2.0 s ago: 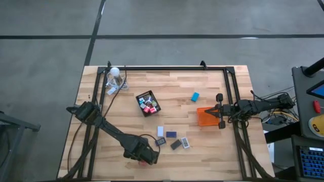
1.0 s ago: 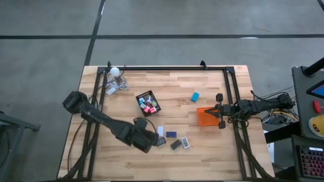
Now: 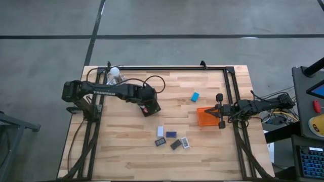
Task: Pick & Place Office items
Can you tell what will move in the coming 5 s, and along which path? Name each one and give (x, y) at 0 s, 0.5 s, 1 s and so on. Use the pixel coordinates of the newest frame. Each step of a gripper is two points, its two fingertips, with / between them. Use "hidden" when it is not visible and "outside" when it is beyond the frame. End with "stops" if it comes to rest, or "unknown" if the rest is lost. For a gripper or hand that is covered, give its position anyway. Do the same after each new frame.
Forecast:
robot's left gripper: (146, 99)/(151, 103) (145, 99)/(150, 103) (146, 98)/(151, 103) (148, 99)/(152, 104) (148, 100)/(153, 106) (147, 101)/(152, 106) (147, 100)/(153, 106) (147, 100)/(153, 106) (144, 97)/(149, 104) (148, 101)/(155, 106) (148, 117)/(155, 121)

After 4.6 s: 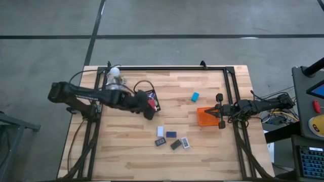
robot's left gripper: (147, 106)/(154, 110) (149, 118)/(156, 122) (162, 115)/(165, 124) (159, 105)/(165, 112) (162, 91)/(167, 99) (152, 85)/(157, 95) (140, 83)/(144, 94) (137, 83)/(141, 94) (138, 87)/(142, 97) stops
robot's right gripper: (204, 111)/(204, 111) (204, 111)/(204, 111) (204, 111)/(204, 111) (204, 111)/(204, 111) (204, 111)/(204, 111) (204, 111)/(204, 111) (204, 111)/(204, 111) (208, 105)/(208, 105) (208, 94)/(208, 94) (199, 95)/(199, 95) (200, 94)/(200, 94)

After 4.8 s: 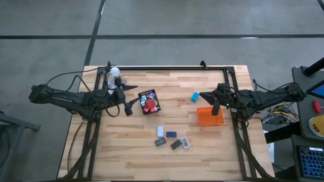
robot's right gripper: (200, 94)/(200, 94) (202, 86)/(202, 86) (189, 88)/(189, 88) (191, 94)/(191, 94) (190, 93)/(195, 92) (191, 91)/(200, 93) (191, 93)/(199, 96) (191, 95)/(198, 97) (192, 95)/(197, 97) (193, 95)/(197, 97) (188, 93)/(193, 92)

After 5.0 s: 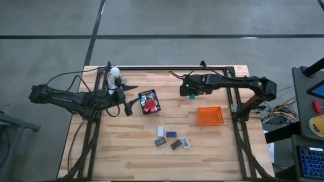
turquoise card box: (192, 95) (201, 106) hidden hidden (205, 119) stops
robot's right gripper: (188, 93)/(193, 92) (197, 103)/(202, 102) (204, 112)/(209, 112) (205, 114)/(210, 114) (202, 116)/(207, 116) (201, 119)/(206, 119) (200, 120)/(206, 120) (200, 119)/(208, 120) (201, 116)/(208, 117) (197, 111)/(204, 111) (184, 126)/(191, 124)

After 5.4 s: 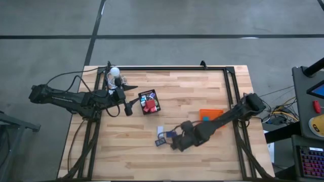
robot's right gripper: (181, 140)/(188, 137) (184, 144)/(192, 142) (183, 143)/(191, 141) (185, 142)/(190, 141) (185, 142)/(190, 141) (194, 130)/(199, 129) (210, 118)/(216, 117) (212, 116)/(217, 117) (210, 117)/(215, 118) (210, 119)/(214, 119) (208, 120)/(213, 120)

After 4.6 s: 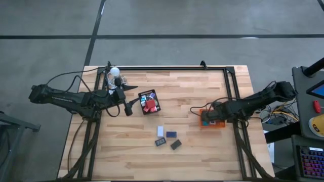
robot's right gripper: (210, 119)/(214, 120) (208, 120)/(214, 120) (207, 119)/(214, 120) (202, 113)/(209, 112) (182, 116)/(185, 110) (173, 134)/(172, 127) (172, 136)/(172, 129) (171, 137)/(171, 129) (171, 138)/(170, 131) (171, 140)/(171, 133) (171, 140)/(171, 133)

